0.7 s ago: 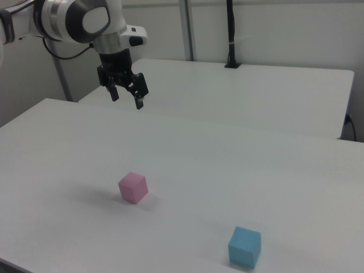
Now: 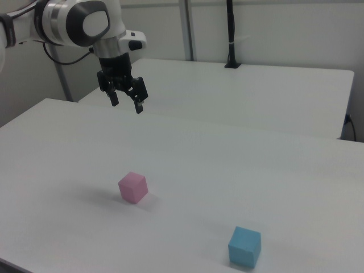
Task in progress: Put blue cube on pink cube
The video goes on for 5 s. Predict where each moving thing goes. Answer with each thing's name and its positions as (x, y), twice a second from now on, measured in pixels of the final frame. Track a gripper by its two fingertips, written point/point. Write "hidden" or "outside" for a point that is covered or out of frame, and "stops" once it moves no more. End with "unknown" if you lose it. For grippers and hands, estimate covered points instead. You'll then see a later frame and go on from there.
gripper: (140, 112)/(117, 106) (140, 113)/(117, 106) (140, 113)/(117, 107) (139, 113)/(117, 107) (139, 114)/(117, 107) (140, 114)/(117, 107) (160, 123)/(138, 117) (210, 154)/(180, 148) (242, 194)/(210, 188) (257, 222)/(223, 213) (262, 241)/(229, 232)

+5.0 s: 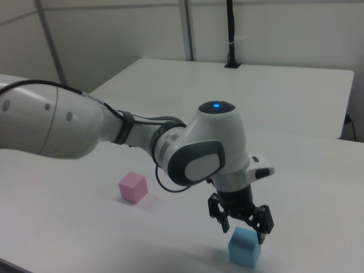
blue cube: (245, 247) (245, 247) (237, 236) (219, 213) (170, 160) (154, 161) (137, 163) (127, 164) (128, 166) (130, 169) (131, 171)
gripper: (262, 241)/(229, 231) (261, 248)/(230, 238) (257, 248)/(236, 241) (230, 213)/(210, 206) (177, 159)/(161, 153) (143, 145)/(128, 140) (134, 154)/(120, 149) (135, 166)/(123, 161) (137, 169)/(124, 165) (141, 168)/(121, 161) (148, 142)/(129, 134)

